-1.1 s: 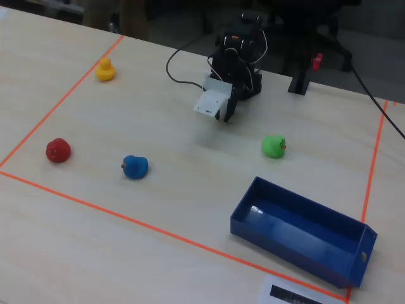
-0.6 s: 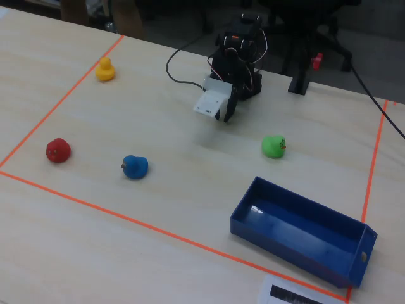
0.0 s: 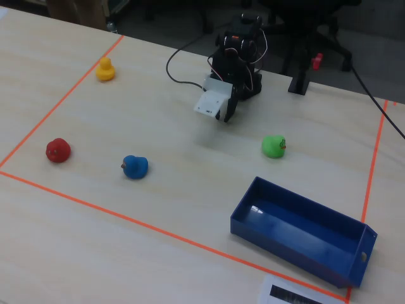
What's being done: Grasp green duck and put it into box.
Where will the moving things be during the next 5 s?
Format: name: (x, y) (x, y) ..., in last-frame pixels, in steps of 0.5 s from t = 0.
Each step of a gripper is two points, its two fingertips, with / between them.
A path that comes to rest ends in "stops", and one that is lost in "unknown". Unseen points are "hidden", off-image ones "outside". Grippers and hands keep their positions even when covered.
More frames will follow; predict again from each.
black robot gripper: (218, 120)/(225, 122) (215, 115)/(227, 118) (249, 108)/(280, 112) (263, 127)/(291, 132) (266, 134)/(293, 140) (267, 136)/(293, 143) (269, 139)/(296, 145) (272, 141)/(298, 147) (271, 142)/(295, 148) (270, 143)/(291, 148) (273, 145)/(291, 150)

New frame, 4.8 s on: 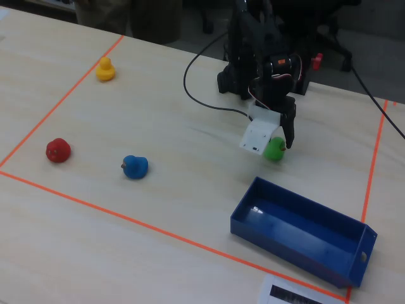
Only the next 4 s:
green rubber duck: (274, 149) (282, 153) (289, 156) (304, 194) (297, 243) stops
black robot gripper: (270, 144)/(289, 149) (278, 147)/(294, 151) (286, 149)/(300, 154) (301, 187)/(316, 191) (291, 194)/(320, 205) (258, 162)/(276, 168) (224, 129)/(233, 131) (212, 117)/(218, 118) (215, 119)/(222, 122)

